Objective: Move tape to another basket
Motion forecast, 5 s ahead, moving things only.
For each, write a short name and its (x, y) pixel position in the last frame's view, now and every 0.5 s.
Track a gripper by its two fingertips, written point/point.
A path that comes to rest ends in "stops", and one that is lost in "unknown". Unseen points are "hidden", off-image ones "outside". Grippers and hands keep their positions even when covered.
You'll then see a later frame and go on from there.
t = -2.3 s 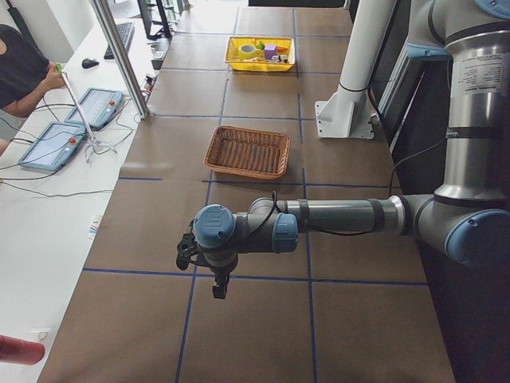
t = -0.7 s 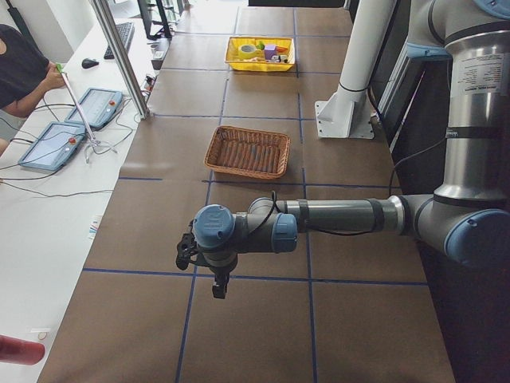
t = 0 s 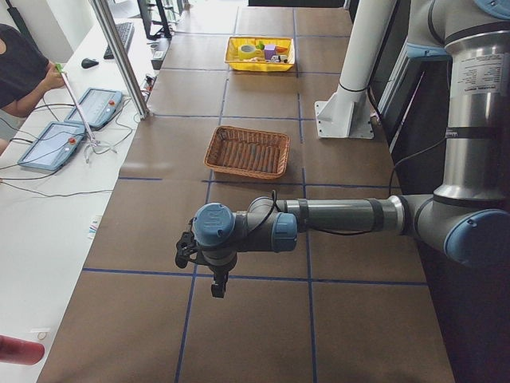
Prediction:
robot's left gripper: (223, 289)/(229, 259) (223, 288)/(229, 258) (222, 288)/(229, 258) (222, 288)/(229, 257) (222, 287)/(228, 257) (222, 286)/(228, 256) (221, 284)/(227, 254) (219, 282)/(226, 252) (218, 277)/(225, 247) (216, 245)/(222, 218) (224, 197)/(225, 173)
robot's right gripper: outside (248, 11)/(247, 6) (248, 31)/(247, 25) (246, 43)/(244, 35) (247, 51)/(246, 43) (248, 54)/(247, 46) (248, 53)/(247, 50) (244, 48)/(244, 46) (239, 42)/(239, 41) (236, 46)/(236, 46) (240, 55)/(241, 56)

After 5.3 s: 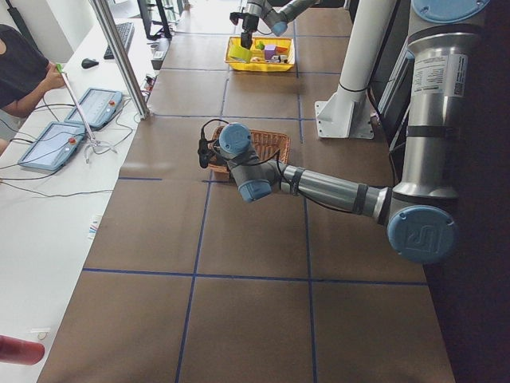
yellow tape roll: (241, 53) (251, 51) (264, 51) (277, 51) (282, 51) (287, 52) (292, 52) stops
robot's left gripper: (232, 175)/(231, 151) (236, 129)/(230, 106) (252, 98)/(243, 76) (273, 77)/(264, 55) (281, 62)/(271, 41) (286, 58)/(276, 39) (290, 56)/(279, 37) (292, 53)/(281, 35) (292, 53)/(281, 34) (291, 51)/(282, 35) (288, 44)/(286, 40)
robot's right gripper: (244, 59)/(245, 60) (253, 60)/(254, 62) (267, 59)/(268, 62) (282, 62)/(283, 65) (288, 64)/(289, 67) (291, 63)/(291, 66) (293, 64)/(294, 67) (295, 64)/(295, 67) (297, 64)/(297, 67) (297, 61)/(298, 69) (296, 54)/(299, 70)

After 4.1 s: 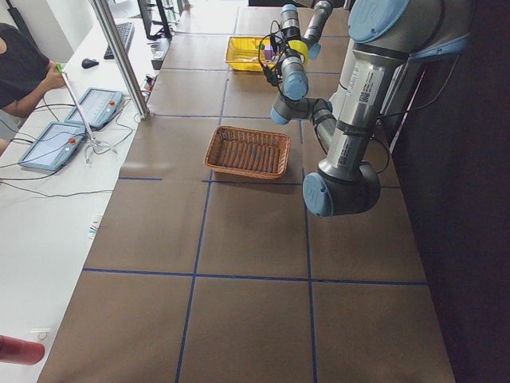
yellow tape roll: (296, 53) (295, 51) (295, 50) hidden hidden hidden hidden hidden (253, 129) (248, 142) (244, 150)
robot's left gripper: (292, 53)/(281, 34) (291, 50)/(282, 36) (288, 44)/(286, 40) (286, 43)/(284, 39) (275, 48)/(272, 44) (265, 67)/(262, 63) (260, 85)/(258, 81) (257, 104)/(256, 100) (255, 120)/(255, 116) (249, 138)/(249, 135) (247, 146)/(248, 143)
robot's right gripper: (297, 64)/(297, 67) (296, 58)/(299, 70) (296, 54)/(299, 70) (296, 53)/(299, 69) (288, 50)/(290, 65) (255, 37)/(257, 48) (236, 37)/(239, 41) (230, 47)/(232, 42) (239, 41)/(237, 31) (240, 33)/(239, 23) (241, 27)/(240, 18)

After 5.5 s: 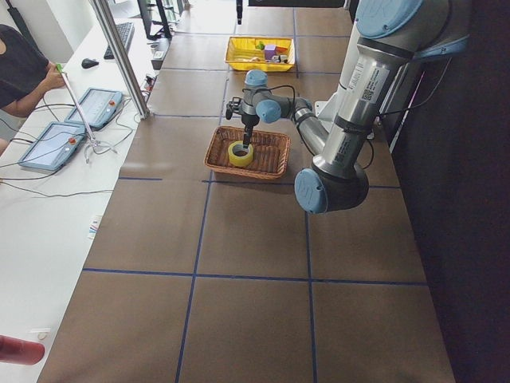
robot's left gripper: (247, 148)/(249, 137) (240, 143)/(243, 129) (225, 158)/(231, 141) (213, 199)/(222, 179) (206, 245)/(216, 221) (204, 274)/(214, 247) (211, 288)/(219, 259) stops
robot's right gripper: (241, 26)/(241, 18) (243, 22)/(242, 14) (249, 13)/(247, 6) (255, 3)/outside (252, 0)/outside (254, 3)/outside (256, 5)/(254, 0) (254, 1)/outside stops

